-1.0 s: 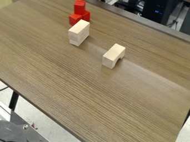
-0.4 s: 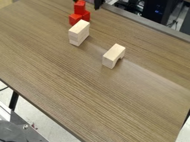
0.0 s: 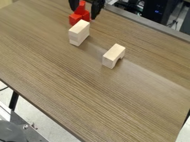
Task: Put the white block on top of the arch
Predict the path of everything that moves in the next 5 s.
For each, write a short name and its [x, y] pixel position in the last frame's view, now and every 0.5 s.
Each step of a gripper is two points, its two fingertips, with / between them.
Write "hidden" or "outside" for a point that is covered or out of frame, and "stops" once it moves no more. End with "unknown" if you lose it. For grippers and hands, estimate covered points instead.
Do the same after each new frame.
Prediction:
white rectangular wooden block: [79, 31] [79, 31] [79, 31] [79, 31] [78, 31] [78, 31] [79, 27] [80, 24] [81, 20] [86, 26] [91, 31]
black robot gripper: [74, 11]/[93, 19] [70, 16]/[89, 24] [67, 21]/[85, 28] [66, 25]/[82, 32] [66, 28]/[82, 34] [65, 31]/[81, 37] [67, 28]/[83, 34] [70, 24]/[85, 31] [72, 21]/[87, 27] [77, 27]/[92, 34] [82, 33]/[98, 41]

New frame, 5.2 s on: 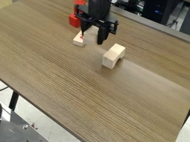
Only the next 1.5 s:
white rectangular wooden block: [93, 33] [100, 38] [111, 42] [118, 44]
black robot gripper: [83, 36]/[100, 44] [91, 39]/[107, 48] [102, 43]/[117, 51] [109, 44]/[124, 53]

